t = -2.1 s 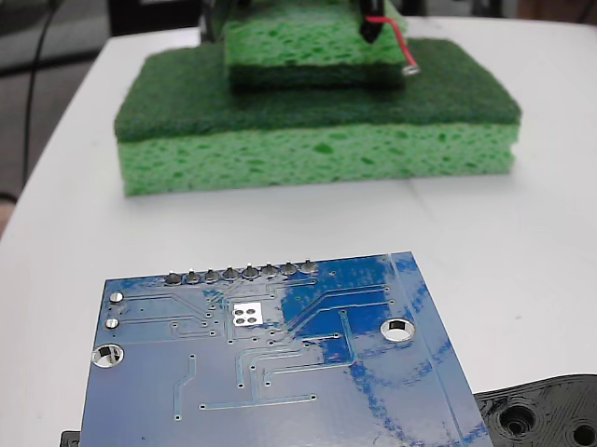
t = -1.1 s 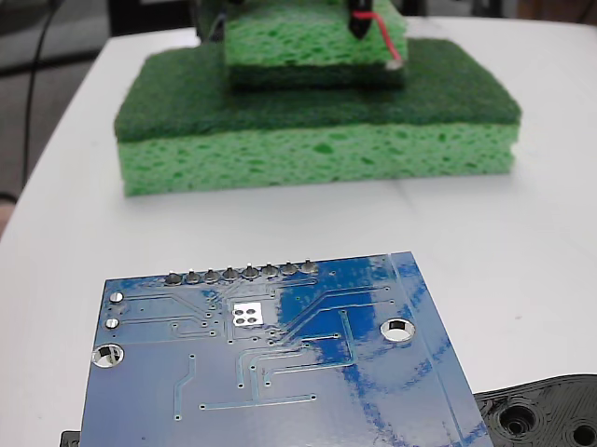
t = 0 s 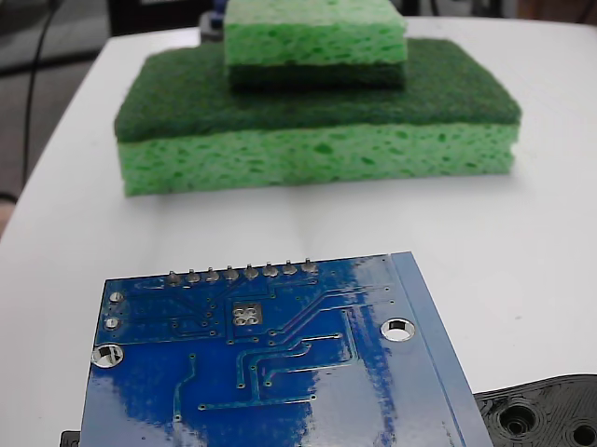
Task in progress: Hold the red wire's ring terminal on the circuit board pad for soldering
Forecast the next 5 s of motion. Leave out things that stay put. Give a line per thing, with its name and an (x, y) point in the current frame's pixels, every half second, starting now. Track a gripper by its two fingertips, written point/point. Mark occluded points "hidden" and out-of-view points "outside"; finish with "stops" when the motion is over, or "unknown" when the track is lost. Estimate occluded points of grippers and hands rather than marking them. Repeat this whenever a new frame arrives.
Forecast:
red wire with ring terminal: hidden (322, 77) (287, 134) (226, 145) (226, 164) (238, 185) (239, 210) (243, 221) (245, 223) (245, 228) (244, 231)
black robot gripper: outside (39, 95)/(300, 84) (24, 93)/(270, 84) (5, 95)/(228, 87) (12, 111)/(227, 104) (18, 127)/(235, 122) (21, 143)/(237, 143) (23, 149)/(240, 154) (25, 150)/(243, 158) (26, 153)/(243, 162) (27, 155)/(243, 165)

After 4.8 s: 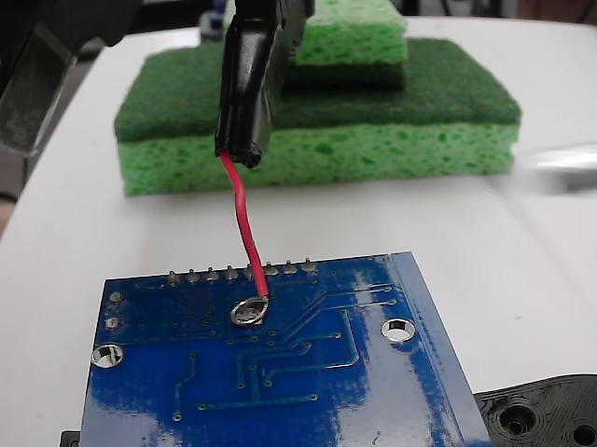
red wire with ring terminal: (244, 231) (244, 231) (243, 231) (244, 231) (247, 216) (272, 84) hidden hidden hidden (312, 36) (360, 37)
metal soldering iron: (565, 170) (420, 259) (420, 260) (456, 215) hidden hidden hidden hidden hidden hidden hidden
black robot gripper: (27, 155)/(243, 165) (27, 155)/(243, 165) (27, 155)/(243, 165) (27, 155)/(243, 165) (25, 141)/(243, 149) outside outside outside outside (156, 31)/(301, 34) (185, 35)/(340, 39)

